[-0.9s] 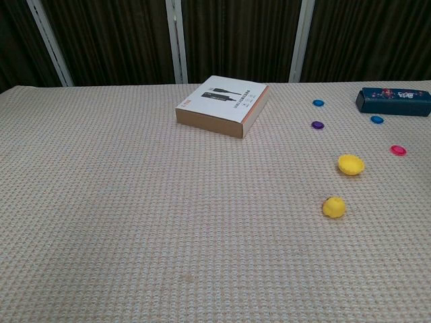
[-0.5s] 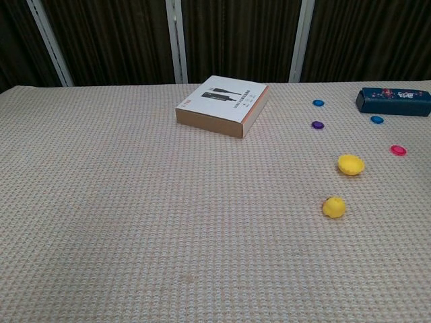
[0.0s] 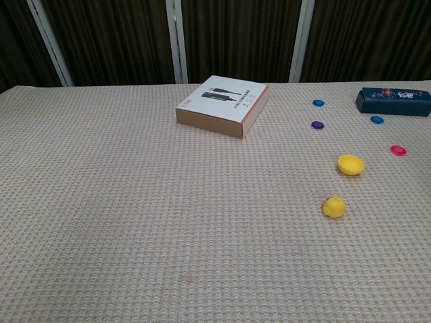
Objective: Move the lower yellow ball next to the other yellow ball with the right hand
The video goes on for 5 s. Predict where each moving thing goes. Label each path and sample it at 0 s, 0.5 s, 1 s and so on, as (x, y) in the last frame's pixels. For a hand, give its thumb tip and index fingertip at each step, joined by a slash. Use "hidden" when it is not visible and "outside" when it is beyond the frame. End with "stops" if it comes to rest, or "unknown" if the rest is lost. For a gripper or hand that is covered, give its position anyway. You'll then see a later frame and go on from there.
yellow ball-shaped toy: (334, 207) (334, 207) (334, 207) (334, 207) (334, 207) (334, 207) (334, 207) (334, 207) (337, 207) (338, 199) (331, 170)
right robot hand: outside outside outside (381, 203)/(349, 137) (364, 218)/(339, 163) (338, 219)/(320, 178) (333, 218)/(319, 187) (334, 218)/(325, 195) (335, 217)/(329, 199) (336, 208)/(331, 190) (329, 178)/(325, 161)

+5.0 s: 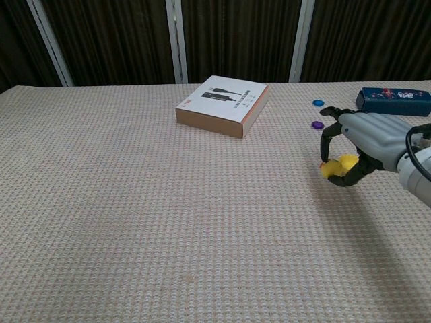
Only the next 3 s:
yellow ball-shaped toy: (331, 170) (341, 162) (350, 157) (354, 162) stops
right robot hand: (329, 178)/(325, 161) (339, 169)/(335, 153) (347, 164)/(344, 149) (351, 168)/(347, 153) (346, 168)/(342, 153) (351, 174)/(339, 146) (372, 168)/(349, 111)

